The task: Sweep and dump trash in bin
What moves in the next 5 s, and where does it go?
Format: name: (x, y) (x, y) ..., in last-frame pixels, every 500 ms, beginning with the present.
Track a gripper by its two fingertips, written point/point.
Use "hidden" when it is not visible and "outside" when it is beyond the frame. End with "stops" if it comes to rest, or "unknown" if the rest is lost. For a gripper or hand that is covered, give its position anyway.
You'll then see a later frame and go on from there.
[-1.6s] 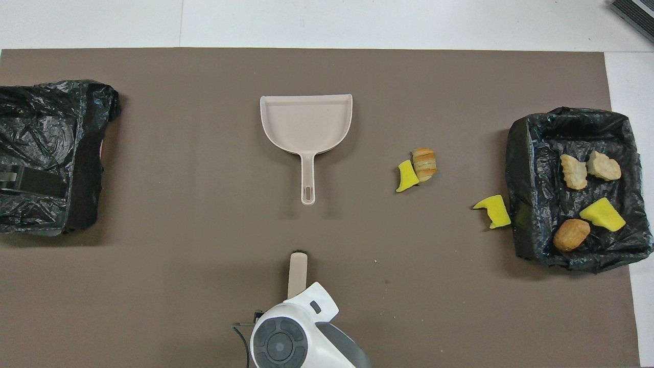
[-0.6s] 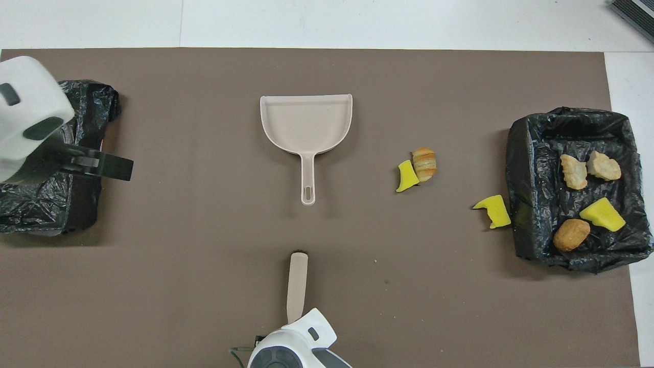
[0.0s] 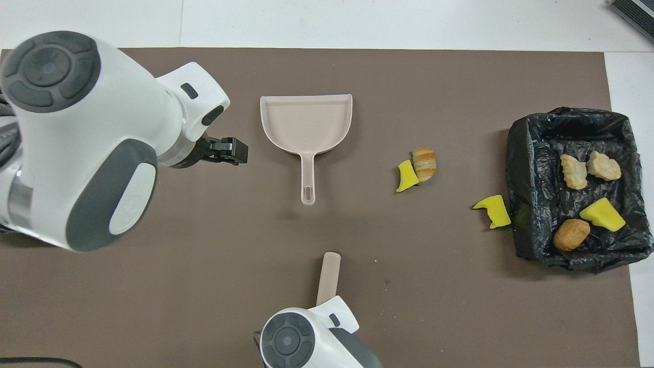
beige dustpan: (307, 133) (307, 133) (307, 133) (307, 133) (306, 132) (304, 128) (299, 145) (291, 150) (289, 161) (293, 185) (297, 200)
beige hand brush: (325, 316) (401, 278) (468, 248) (500, 240) (484, 234) (429, 223) (426, 204) (440, 194) (428, 190) (395, 188) (366, 184)
striped croissant piece: (424, 164) (424, 164) (424, 164) (424, 164) (418, 162) (394, 157) (388, 156) (387, 156) (380, 154) (365, 151) (356, 148)
yellow sponge scrap: (407, 177) (407, 177) (407, 177) (407, 177) (400, 174) (371, 163) (364, 171) (365, 176) (364, 177) (358, 178) (346, 178)
yellow sponge scrap: (495, 211) (495, 211) (495, 211) hidden hidden (402, 193) (408, 175) (420, 166) (409, 162) (384, 161) (371, 165)
robot's left gripper: (234, 158)/(184, 155) (295, 153)/(252, 154) (312, 149)/(272, 150) (329, 165)/(291, 164) (323, 172)/(300, 171) (305, 167)/(292, 165) (280, 186)/(269, 177) (260, 174)/(251, 163) (248, 173)/(244, 159) (247, 198)/(243, 185) (250, 224)/(246, 212)
robot's right gripper: (324, 341)/(313, 339) (391, 302)/(380, 300) (480, 267)/(468, 266) (509, 259)/(497, 258) (499, 251)/(488, 252) (437, 242)/(426, 242) (429, 226)/(418, 226) (456, 211)/(445, 210) (437, 208)/(427, 208) (402, 206)/(391, 207) (364, 210)/(353, 210)

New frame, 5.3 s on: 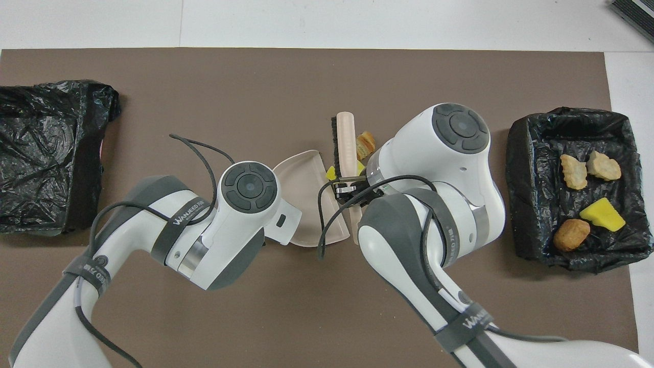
beige dustpan: (300, 204) (300, 204) (300, 204) (298, 202) (300, 202) (291, 196) (235, 176) (152, 162) (61, 153) (11, 156) (0, 156)
beige hand brush: (350, 178) (386, 168) (386, 174) (343, 200) (350, 198) (391, 197) (386, 224) (330, 252) (304, 273) (301, 277) (300, 278)
striped croissant piece: (358, 146) (358, 146) (346, 153) (310, 176) (296, 187) (289, 180) (238, 162) (154, 148) (65, 141) (12, 141) (1, 142)
yellow sponge scrap: (339, 181) (340, 182) (335, 187) (316, 208) (308, 222) (293, 219) (236, 205) (156, 190) (70, 187) (13, 187) (0, 181)
yellow sponge scrap: (357, 173) (357, 173) (350, 180) (324, 200) (313, 209) (302, 205) (250, 190) (169, 176) (78, 169) (17, 169) (2, 170)
robot's left gripper: (250, 225)/(246, 213) (252, 224)/(247, 212) (252, 225)/(247, 212) (251, 224)/(246, 212) (252, 223)/(248, 210) (246, 215)/(243, 202) (175, 189)/(173, 174) (85, 181)/(83, 166) outside outside outside
robot's right gripper: (359, 202)/(348, 202) (409, 177)/(398, 179) (405, 182)/(395, 185) (354, 215)/(344, 218) (362, 209)/(353, 211) (405, 208)/(395, 210) (403, 248)/(391, 249) (341, 278)/(329, 279) (310, 297)/(299, 298) (316, 299)/(292, 300) (333, 288)/(290, 288)

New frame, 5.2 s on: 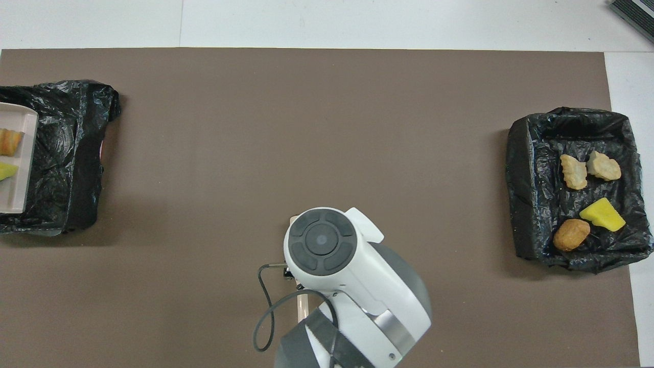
beige dustpan: (0, 155) (0, 155) hidden hidden (7, 133) (85, 112) (192, 105) (252, 100) (281, 117) (293, 125) (294, 126)
striped croissant piece: (2, 142) (27, 146) (19, 149) (17, 149) (17, 149) (17, 149) hidden (17, 149) stops
yellow sponge scrap: (1, 171) hidden (15, 168) (15, 189) stops
robot's left gripper: outside outside outside outside outside (12, 128)/(6, 112) (158, 143)/(146, 133) (247, 148)/(234, 145) (287, 160)/(274, 161) (301, 168)/(289, 169) (302, 168)/(289, 168)
robot's right gripper: (350, 276)/(305, 275) (421, 242)/(370, 245) (522, 200)/(468, 196) (580, 187)/(526, 191) (593, 185)/(541, 189) stops

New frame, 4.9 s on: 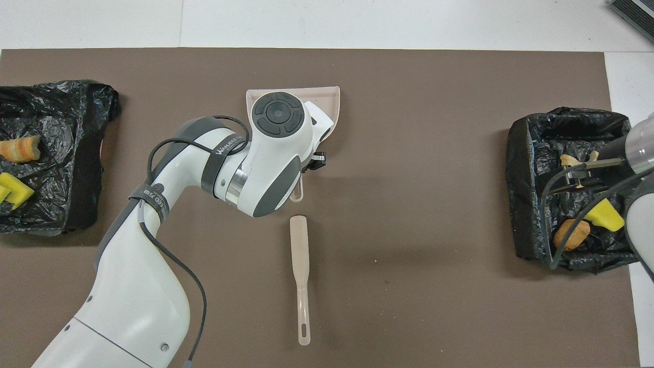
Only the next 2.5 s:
robot's left gripper: (302, 167)/(289, 168) (306, 169)/(285, 169) (302, 156)/(262, 154) (208, 144)/(162, 136) (104, 162)/(47, 154) (67, 170)/(3, 160)

